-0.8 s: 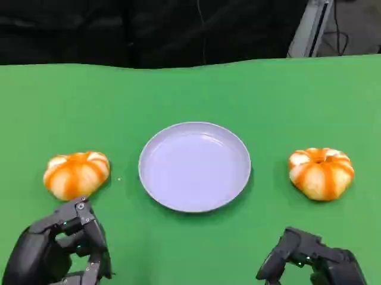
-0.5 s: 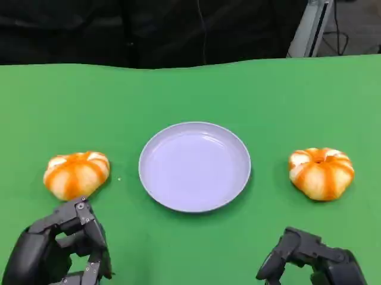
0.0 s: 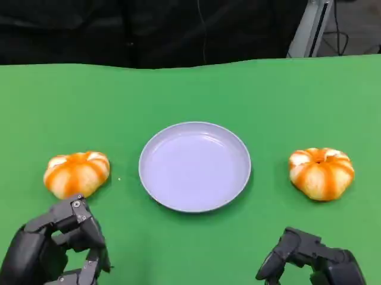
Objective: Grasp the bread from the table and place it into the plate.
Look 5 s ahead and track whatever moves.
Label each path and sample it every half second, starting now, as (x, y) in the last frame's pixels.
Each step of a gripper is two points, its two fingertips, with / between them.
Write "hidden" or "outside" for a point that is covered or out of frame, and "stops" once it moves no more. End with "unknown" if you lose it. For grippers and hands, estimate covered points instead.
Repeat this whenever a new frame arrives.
orange-striped bread roll: (77, 175) (77, 175) (77, 175) (77, 175) (77, 175) (77, 175) (89, 164) (111, 138) (147, 127) (179, 139) (186, 156)
left gripper: (97, 253)/(108, 270) (95, 240)/(105, 224) (94, 226)/(102, 177) (93, 209)/(100, 145) (90, 196)/(98, 147) (86, 192)/(95, 157) (97, 182)/(106, 153) (118, 159)/(129, 129) (151, 149)/(164, 118) (181, 157)/(196, 124) (188, 167)/(202, 121)

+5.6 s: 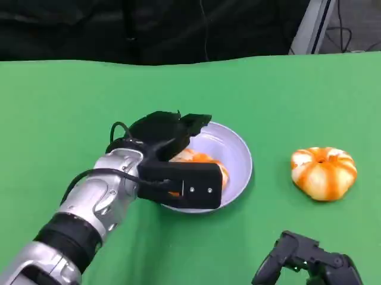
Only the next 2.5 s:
left gripper: (195, 178)/(210, 119) (194, 182)/(212, 116) (188, 189)/(201, 119) (162, 201)/(174, 149) (111, 245)/(122, 233) (98, 252)/(108, 267)
right gripper: (268, 284)/(254, 283) (268, 284)/(254, 284) (270, 284)/(256, 284) (270, 284)/(256, 283) (269, 284)/(255, 281) (275, 284)/(262, 282)

